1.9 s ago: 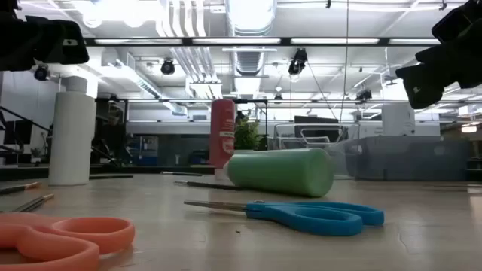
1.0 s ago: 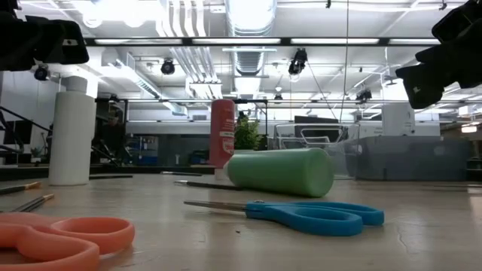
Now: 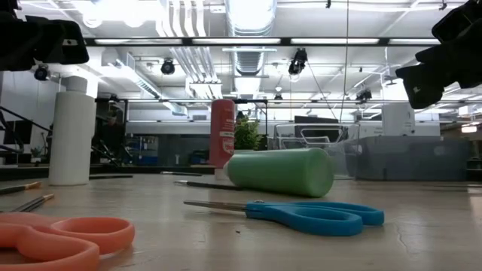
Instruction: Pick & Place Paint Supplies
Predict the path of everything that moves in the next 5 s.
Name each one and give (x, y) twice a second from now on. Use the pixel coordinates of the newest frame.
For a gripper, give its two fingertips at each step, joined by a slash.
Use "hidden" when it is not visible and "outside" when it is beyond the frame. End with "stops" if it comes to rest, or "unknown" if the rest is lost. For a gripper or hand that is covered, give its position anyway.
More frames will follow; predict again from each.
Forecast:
robot's right gripper: (417, 58)/(399, 73) (417, 59)/(399, 73) (417, 59)/(399, 73) (417, 58)/(399, 73) (417, 58)/(399, 73) (417, 59)/(399, 73) (417, 59)/(398, 72) (409, 29)/(394, 50) (389, 54)/(385, 71) (414, 69)/(422, 79) outside

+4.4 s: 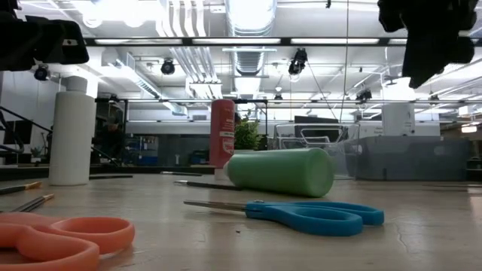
robot's right gripper: (409, 75)/(415, 85) (461, 56)/(475, 64) outside outside outside outside outside outside outside outside (464, 105)/outside

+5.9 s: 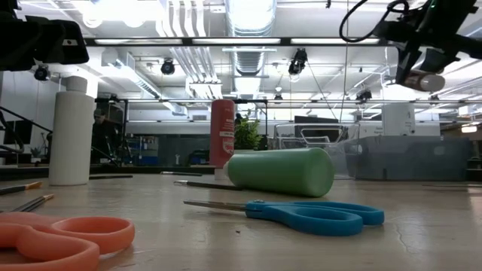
brown paint bottle: (420, 81) (417, 81) (415, 81) (415, 84) (406, 87) (390, 95) (382, 109) (377, 120) (372, 132) hidden hidden
robot's right gripper: (398, 83)/(411, 86) (395, 84)/(407, 86) (394, 83)/(406, 86) (395, 86)/(407, 87) (389, 87)/(401, 88) (376, 94)/(387, 94) (371, 106)/(382, 105) (353, 124)/(363, 124) (360, 139)/(369, 138) (364, 149)/(373, 147) (366, 168)/(375, 166)

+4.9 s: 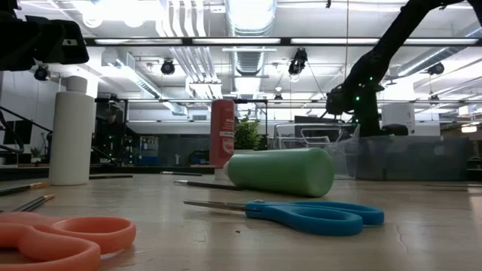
robot's right gripper: (367, 168)/(376, 166) (364, 166)/(375, 164) (361, 166)/(377, 163) (349, 128)/(364, 129) (328, 81)/(342, 85) (301, 58)/(314, 65) (270, 72)/(283, 79) (241, 80)/(257, 87) (215, 92)/(234, 96) (208, 107)/(229, 111) (213, 111)/(233, 114)

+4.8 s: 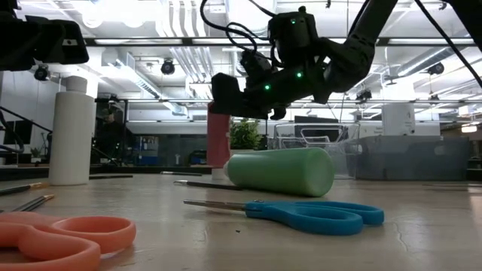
red paint bottle: (218, 139) (219, 139) (219, 139) (219, 139) (219, 139) (219, 139) (219, 139) (247, 109) (297, 74) (344, 70) (362, 95)
robot's right gripper: (211, 110)/(231, 113) (214, 113)/(232, 116) (206, 110)/(223, 114) (202, 114)/(218, 117) (207, 119)/(218, 121) (208, 119)/(218, 122) (207, 118)/(218, 120) (224, 92)/(234, 95) (279, 47)/(288, 49) (329, 63)/(336, 59) (344, 98)/(349, 93)

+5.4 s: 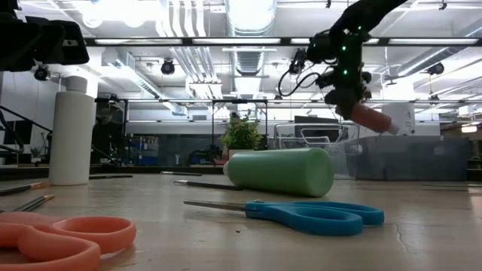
red paint bottle: (367, 117) (362, 131) (358, 144) (354, 154) hidden hidden hidden hidden hidden hidden hidden
robot's right gripper: (347, 120)/(351, 114) (348, 138)/(351, 131) (343, 147)/(347, 141) (342, 150)/(345, 145) (341, 151)/(346, 145) (341, 151)/(346, 144) (343, 114)/(351, 109) (340, 67)/(350, 71) (318, 27)/(323, 40) (293, 39)/(305, 52) (286, 102)/(304, 107)

